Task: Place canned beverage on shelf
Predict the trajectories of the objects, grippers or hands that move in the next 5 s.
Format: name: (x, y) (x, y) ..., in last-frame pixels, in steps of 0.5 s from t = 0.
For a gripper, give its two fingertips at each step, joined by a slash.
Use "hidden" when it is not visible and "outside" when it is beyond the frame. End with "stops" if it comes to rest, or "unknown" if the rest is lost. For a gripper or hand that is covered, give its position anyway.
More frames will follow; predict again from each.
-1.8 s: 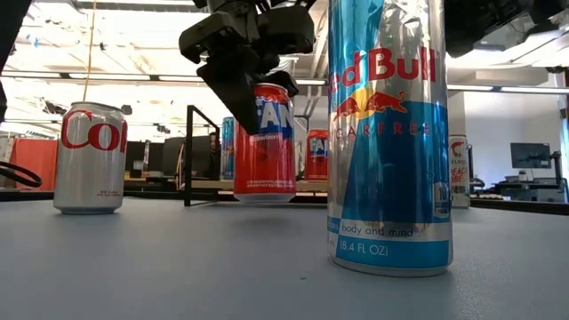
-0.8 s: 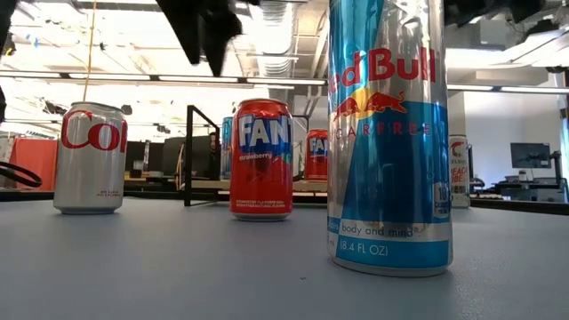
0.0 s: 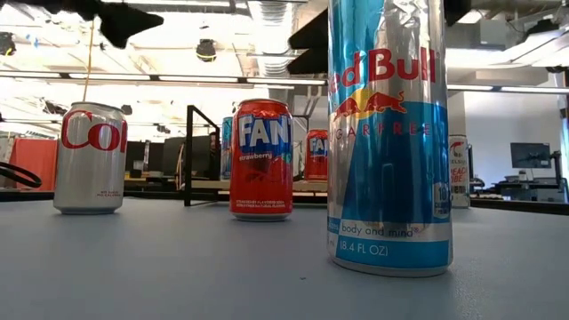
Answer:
red Fanta can: (261, 160) (261, 160) (261, 160) (260, 160) (259, 160) (274, 153) (299, 142) (324, 131) (325, 145) (322, 150) (324, 151)
robot's left gripper: (167, 18)/outside (146, 34)/(126, 5) (149, 45)/(129, 16) (149, 45)/(129, 16) (148, 66)/(130, 41) (147, 72)/(128, 50) (139, 100)/(119, 84) (136, 108)/(115, 95) stops
robot's right gripper: (291, 45)/(289, 68) (260, 78)/(262, 95) (259, 93)/(260, 107) (255, 105)/(258, 118) (256, 109)/(259, 121) (259, 106)/(260, 115) (288, 70)/(287, 80) (315, 93)/(317, 99) (315, 112)/(318, 117) (313, 126)/(318, 133) (318, 113)/(326, 121)

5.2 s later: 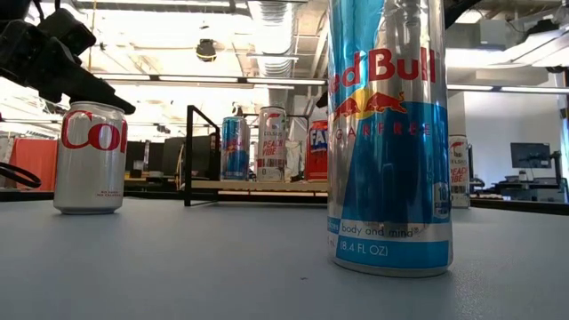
robot's left gripper: (136, 107)/(116, 92) (136, 107)/(116, 93) (136, 107)/(116, 93) (136, 108)/(116, 92) (135, 109)/(116, 92) (131, 112)/(113, 85) (136, 111)/(128, 84) (140, 70)/(120, 30) (135, 13)/outside (164, 40)/(142, 1) (122, 82)/(114, 51)
robot's right gripper: (317, 106)/(326, 113) (316, 87)/(318, 97) (334, 138)/(334, 138) (328, 140)/(328, 140) (329, 139)/(329, 139) (422, 64)/(422, 64) outside outside outside outside outside

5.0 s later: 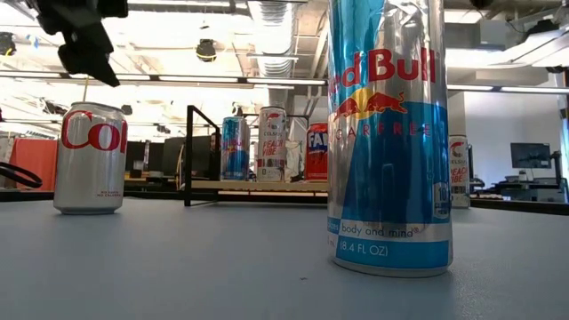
silver Diet Coke can: (91, 158) (91, 158) (91, 158) (91, 158) (91, 158) (92, 158) (92, 158) (98, 150) (120, 124) (172, 108) (257, 105)
robot's left gripper: (123, 82)/(116, 50) (137, 86)/(131, 60) (128, 110)/(122, 85) (127, 124)/(117, 105) (135, 113)/(122, 94) (111, 146)/(96, 133) (112, 144)/(99, 132) (113, 144)/(100, 132) (133, 111)/(120, 92) (170, 100)/(163, 76) (264, 87)/(263, 72)
robot's right gripper: outside (417, 9)/(417, 9) (420, 11)/(420, 11) (420, 10)/(420, 10) (416, 15)/(416, 15) (416, 15)/(416, 15) (416, 15)/(416, 15) (419, 13)/(419, 13) (411, 19)/(411, 19) (386, 63)/(386, 63) (405, 70)/(405, 70)

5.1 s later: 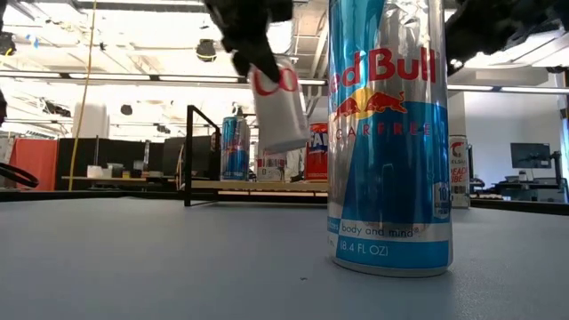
silver Diet Coke can: (279, 105) (312, 125) (305, 148) (295, 164) (301, 166) stops
robot's left gripper: (280, 91)/(281, 78) (312, 112)/(315, 104) (308, 135)/(307, 125) (301, 148)/(299, 137) (300, 148)/(298, 138) (286, 123)/(283, 113) (255, 87)/(251, 73) (218, 37)/(209, 3) (180, 45)/(164, 13) (167, 84)/(150, 57) (163, 109)/(146, 88)
robot's right gripper: (415, 54)/(415, 54) (423, 39)/(423, 39) (400, 65)/(400, 65) (396, 70)/(396, 70) (396, 70)/(396, 70) (396, 70)/(396, 70) (394, 65)/(394, 65) (368, 50)/(368, 50) (341, 54)/(340, 56) (330, 31)/(325, 47) (308, 40)/(306, 60)

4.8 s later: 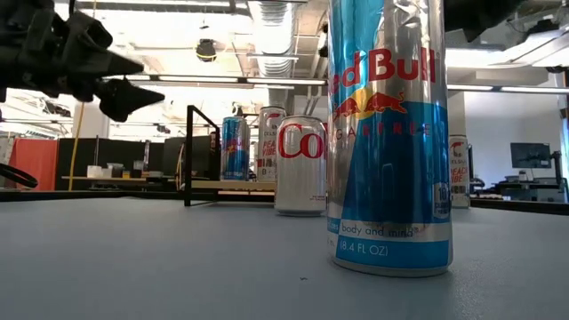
silver Diet Coke can: (301, 166) (301, 166) (301, 166) (301, 166) (301, 166) (301, 166) (300, 166) (311, 135) hidden hidden hidden
robot's left gripper: (165, 95)/(144, 68) (163, 114)/(147, 93) (156, 135)/(139, 120) stops
robot's right gripper: (322, 32)/(319, 53) (304, 39)/(301, 57) (313, 46)/(308, 64) (294, 74)/(296, 92) (293, 90)/(298, 110) (286, 120)/(294, 135) (292, 130)/(301, 140) (299, 102)/(305, 112) (338, 56)/(341, 70) (348, 70)/(352, 81) (347, 76)/(353, 85)

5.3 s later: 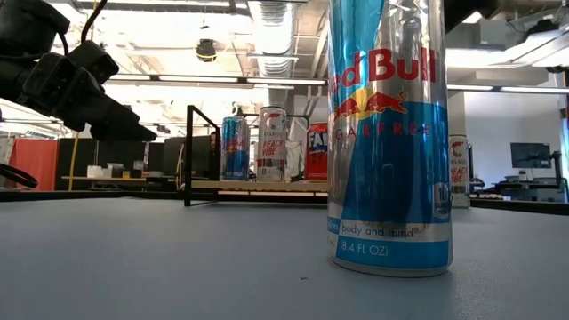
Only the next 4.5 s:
robot's right gripper: (348, 84)/(355, 91) (353, 98)/(362, 103) (356, 104)/(366, 108) (356, 107)/(367, 110) (348, 127)/(361, 129) (352, 130)/(365, 131) (349, 130)/(368, 132) (347, 87)/(364, 95) (357, 95)/(360, 97) (353, 117)/(353, 117)

